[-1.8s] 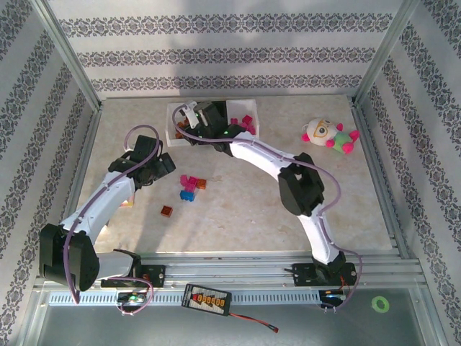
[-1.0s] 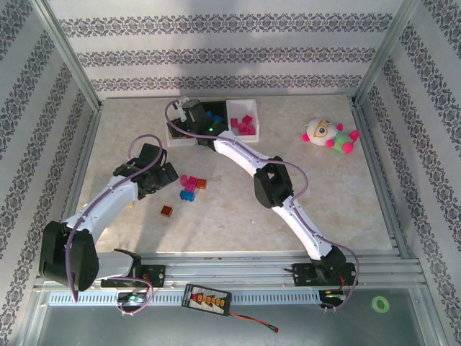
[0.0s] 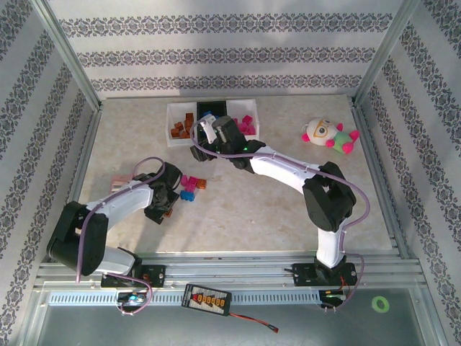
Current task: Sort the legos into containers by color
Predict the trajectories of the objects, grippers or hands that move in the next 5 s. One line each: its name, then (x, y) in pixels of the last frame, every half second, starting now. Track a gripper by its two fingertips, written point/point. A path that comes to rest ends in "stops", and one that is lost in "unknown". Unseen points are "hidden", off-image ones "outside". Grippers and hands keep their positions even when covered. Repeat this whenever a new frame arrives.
orange lego brick: (166, 211) hidden hidden hidden (177, 119) stops
orange lego brick: (201, 184) (201, 184) (201, 184) (201, 184) (201, 184) hidden hidden hidden hidden hidden (182, 127)
robot's left gripper: (160, 217)/(170, 202) (165, 210)/(169, 204) (163, 151)/(167, 145) (170, 116)/(175, 111) (161, 123)/(179, 109) (145, 155)/(165, 140) (138, 172)/(158, 156) (144, 181)/(163, 164) (157, 199)/(175, 181) (165, 201)/(182, 182) (175, 200)/(185, 189)
robot's right gripper: (194, 147)/(210, 138) (198, 143)/(214, 133) (211, 147)/(228, 138) (217, 149)/(234, 142) (209, 166)/(225, 156) (200, 190)/(209, 177) (201, 186)/(204, 182) (202, 172)/(206, 168) (189, 126)/(193, 124) (180, 119)/(190, 115) (193, 126)/(208, 120)

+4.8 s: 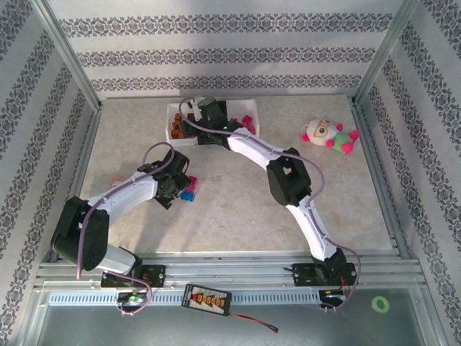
blue lego brick: (187, 195) (188, 196) (188, 198) (196, 180) (208, 143) (213, 118) (214, 112) stops
pink lego brick: (192, 181) (192, 181) (192, 181) (193, 180) (194, 178) (194, 178) (194, 178) (194, 178) hidden hidden (206, 174)
robot's left gripper: (171, 200)/(185, 186) (180, 200)/(188, 191) (183, 199)/(187, 194) (187, 188)/(189, 184) (206, 131)/(209, 128) (204, 109)/(207, 106) (201, 112)/(216, 100) (173, 123)/(194, 108) (141, 169)/(162, 153) (139, 173)/(159, 156) (139, 178)/(163, 167)
robot's right gripper: (185, 124)/(199, 119) (202, 134)/(217, 128) (205, 140)/(220, 133) (217, 136)/(234, 130) (234, 132)/(251, 127) (239, 138)/(257, 134) (235, 143)/(252, 138) (208, 175)/(225, 160) (189, 184)/(203, 168) (194, 176)/(209, 166) (201, 174)/(217, 165)

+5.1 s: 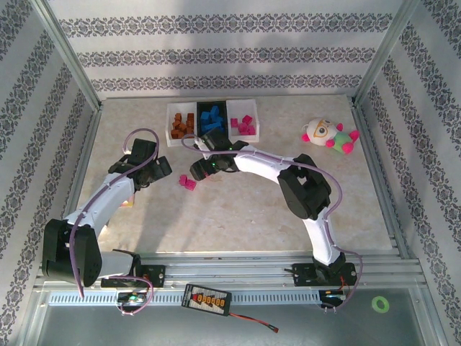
pink lego brick: (206, 174) hidden hidden hidden (242, 124) hidden hidden hidden (242, 124) hidden (242, 124)
pink lego brick: (183, 180) (183, 180) (183, 180) hidden hidden (183, 180) hidden hidden hidden hidden (237, 123)
robot's left gripper: (139, 178)/(163, 168) (139, 176)/(164, 167) (148, 179)/(173, 173) (161, 181)/(186, 178) (165, 179)/(190, 175) (177, 172)/(192, 171) (180, 179)/(186, 179) (189, 167)/(195, 167) (228, 125)/(233, 126) (241, 105)/(246, 105) (234, 106)/(243, 106)
robot's right gripper: (197, 172)/(213, 163) (200, 173)/(211, 167) (207, 162)/(212, 160) (232, 119)/(238, 118) (235, 116)/(248, 116) (237, 127)/(254, 125) (238, 138)/(255, 136) (242, 131)/(260, 129) (263, 131)/(282, 131) (268, 137)/(287, 137) (268, 140)/(287, 140)

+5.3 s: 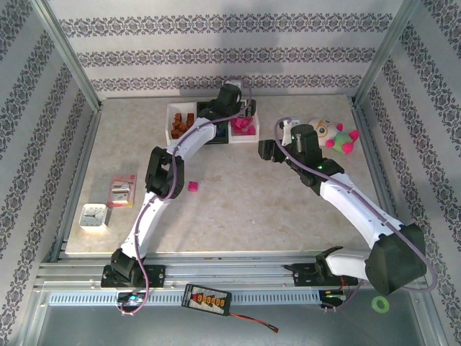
pink lego brick: (193, 186) (193, 186) (193, 186) hidden hidden hidden hidden hidden (234, 123) stops
robot's left gripper: (229, 102)/(250, 104) (189, 112)/(212, 109) (141, 156)/(164, 145) (138, 168)/(160, 156) (140, 168)/(162, 156) (172, 161)/(196, 161) (203, 161)/(224, 170) (203, 156)/(225, 166) (187, 148)/(211, 157) (137, 165)/(163, 167) (136, 166)/(160, 166)
robot's right gripper: (261, 143)/(281, 142) (217, 179)/(233, 165) (192, 193)/(202, 176) (188, 190)/(194, 180) (192, 189)/(194, 185) (221, 151)/(224, 149) (242, 116)/(246, 116) (235, 108)/(244, 109) (238, 111)/(260, 110) (294, 151)/(320, 151) (301, 155)/(326, 157)

